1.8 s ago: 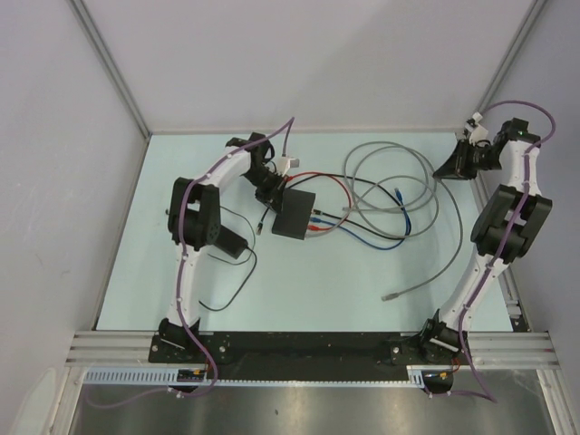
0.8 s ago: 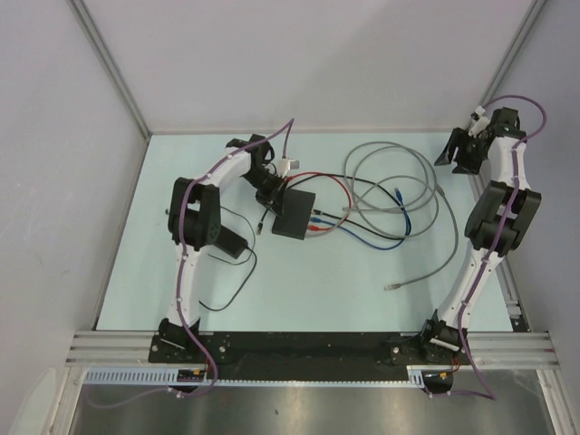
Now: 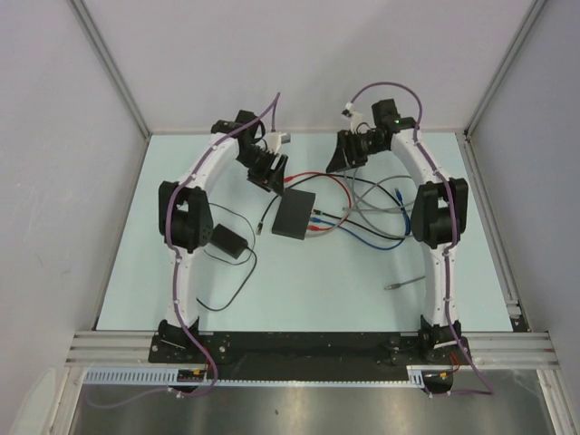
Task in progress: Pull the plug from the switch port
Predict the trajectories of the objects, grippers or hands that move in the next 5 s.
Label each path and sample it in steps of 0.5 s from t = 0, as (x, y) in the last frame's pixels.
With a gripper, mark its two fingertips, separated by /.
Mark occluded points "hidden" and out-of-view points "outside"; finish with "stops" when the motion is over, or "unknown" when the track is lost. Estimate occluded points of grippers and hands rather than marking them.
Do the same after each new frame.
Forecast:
robot's left gripper: (271, 191)/(283, 195) (281, 197)/(285, 198) (285, 213)/(285, 213) stops
robot's right gripper: (328, 171)/(337, 170) (328, 198)/(334, 199) (317, 208)/(323, 208) (317, 209)/(321, 210) stops

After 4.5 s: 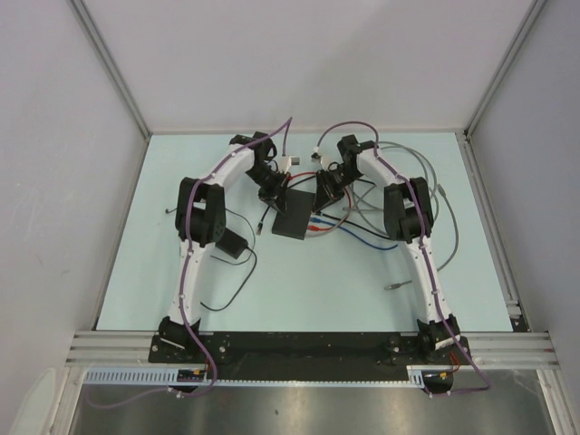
black ethernet cable: (342, 204) (342, 205) (345, 204) (343, 204) (343, 204) (345, 204) (356, 208) (368, 212) (360, 210) stops
robot's left gripper: (287, 215)/(287, 215) (287, 215)/(287, 215) (288, 216)/(288, 216) (290, 213)/(290, 213) (290, 210)/(290, 210) (289, 210)/(289, 210) (289, 210)/(289, 210) (289, 211)/(289, 211) (289, 211)/(289, 211) (284, 208)/(290, 209) (271, 187)/(280, 188)
robot's right gripper: (314, 212)/(315, 211) (315, 211)/(316, 211) (330, 208)/(331, 208) (341, 171)/(345, 168) (373, 234)/(377, 226) (366, 233)/(369, 226) (395, 236)/(395, 235) (437, 249)/(436, 248) (427, 251)/(425, 240) (355, 207)/(361, 194) (318, 205)/(328, 203)

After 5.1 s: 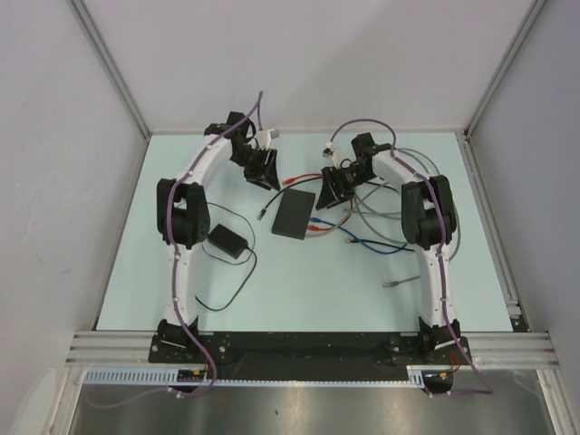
robot's left gripper: (272, 189)/(280, 189) (282, 197)/(282, 197) (290, 215)/(290, 215) stops
robot's right gripper: (317, 208)/(327, 206) (315, 214)/(320, 215) (311, 219)/(314, 220) (312, 220)/(314, 220) (312, 220)/(314, 221) (312, 221)/(313, 221) (312, 221)/(314, 221) (313, 220)/(314, 220) (313, 220)/(315, 220) (320, 226)/(320, 226) (324, 209)/(329, 208)

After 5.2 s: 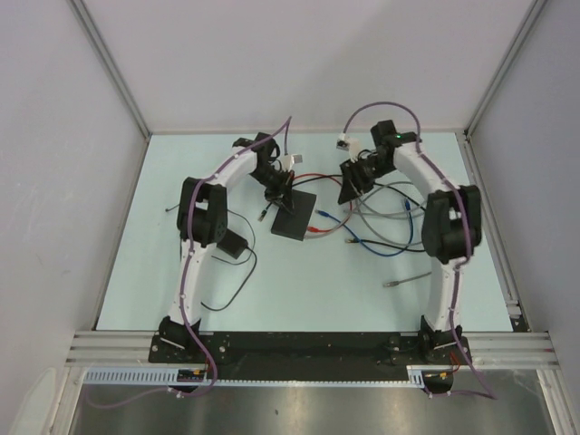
blue ethernet cable: (377, 233) (378, 232) (380, 228) (398, 238) (414, 246) (419, 253) stops
robot's left gripper: (294, 213)/(294, 213) (292, 209)/(292, 209) (292, 209)/(292, 209) (293, 210)/(293, 210) (293, 210)/(293, 210) (290, 203)/(294, 203) (282, 201)/(282, 201) (281, 214)/(281, 214) (281, 221)/(281, 221) stops
robot's right gripper: (339, 203)/(343, 199) (355, 239)/(361, 233) (351, 233)/(351, 233) (380, 255)/(380, 255) (412, 265)/(412, 264) (381, 235)/(381, 223) (332, 219)/(338, 215) (316, 223)/(321, 223) (311, 223)/(314, 223) (310, 227)/(311, 227) (309, 228)/(310, 229)

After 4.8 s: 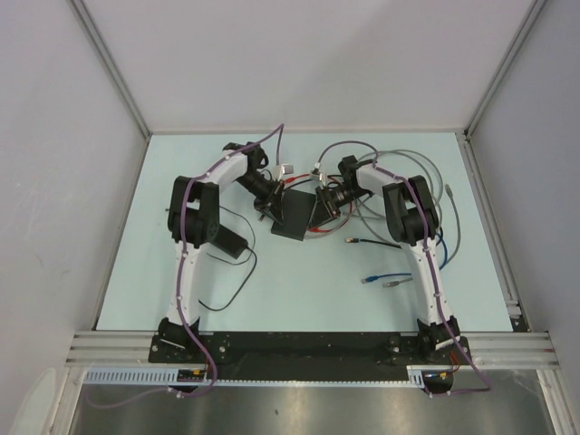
grey ethernet cable: (416, 205) (416, 205) (416, 205) (416, 205) (416, 205) (416, 205) (416, 205) (419, 206) (434, 213) (446, 221) (444, 220)
grey ethernet cable: (382, 195) (382, 195) (382, 195) (382, 195) (382, 195) (382, 195) (383, 194) (388, 194) (400, 201) (408, 208) (406, 207)
black ethernet cable: (360, 209) (360, 209) (360, 209) (360, 209) (360, 209) (360, 209) (360, 209) (361, 208) (370, 214) (376, 222) (375, 222)
red ethernet cable: (326, 198) (326, 198) (324, 199) (324, 200) (324, 201) (326, 201) (334, 196) (351, 182) (377, 190) (388, 208) (385, 208)
robot's left gripper: (283, 224)/(283, 224) (284, 224)/(284, 224) (285, 224)/(285, 224) (289, 226)/(289, 226) (289, 226)/(289, 226) (289, 225)/(289, 225) (290, 225)/(290, 225) (286, 220)/(286, 220) (288, 207)/(288, 207) (288, 207)/(288, 207) (283, 207)/(286, 207)
robot's right gripper: (309, 228)/(311, 228) (309, 229)/(310, 229) (306, 230)/(307, 230) (306, 230)/(307, 230) (308, 229)/(309, 229) (313, 231)/(313, 231) (321, 221)/(321, 221) (340, 203)/(340, 202) (394, 209)/(396, 208) (393, 208)/(405, 205) (358, 189)/(368, 185)

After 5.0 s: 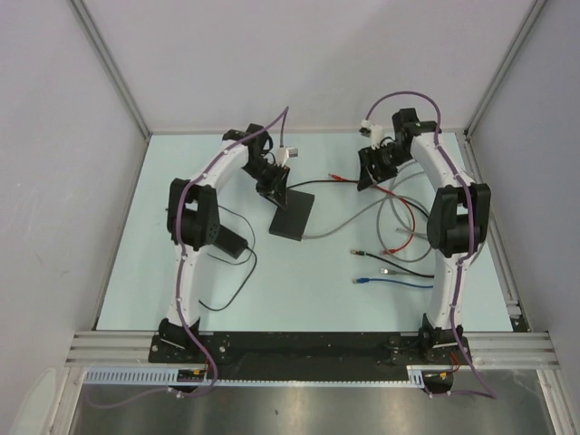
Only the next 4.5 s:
robot's left gripper: (283, 207)/(286, 207) (260, 217)/(260, 217) (263, 229)/(263, 229) (271, 219)/(271, 219) (280, 228)/(280, 228) stops
robot's right gripper: (358, 189)/(368, 185) (317, 216)/(317, 216) (306, 208)/(306, 208) (323, 201)/(329, 200) (309, 223)/(313, 223) (304, 223)/(307, 223) (303, 227)/(305, 227) stops

